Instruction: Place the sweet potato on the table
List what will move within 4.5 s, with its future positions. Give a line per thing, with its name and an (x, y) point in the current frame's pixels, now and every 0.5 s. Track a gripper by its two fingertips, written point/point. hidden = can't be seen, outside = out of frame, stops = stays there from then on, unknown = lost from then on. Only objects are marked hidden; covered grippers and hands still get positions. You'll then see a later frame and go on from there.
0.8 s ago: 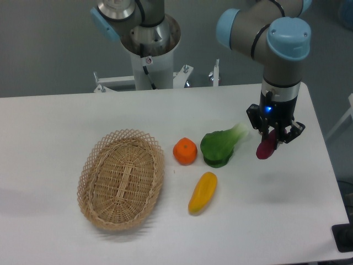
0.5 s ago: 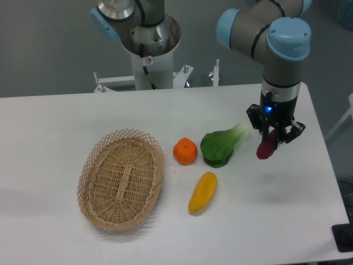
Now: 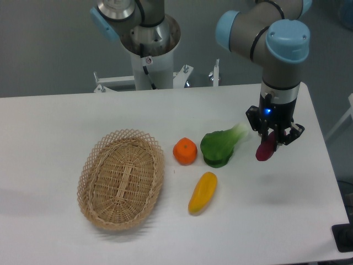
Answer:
purple sweet potato: (268, 145) (267, 157) (265, 190) (252, 198) (243, 202) (241, 204) stops
gripper: (276, 149)/(264, 143) (274, 159)/(262, 154) (272, 192)/(259, 189) (259, 204)/(247, 201) (252, 205)/(240, 201) (248, 206)/(236, 202) (264, 206)/(234, 197) (272, 202)/(240, 196) (289, 176)/(256, 166) (302, 134)/(272, 118)

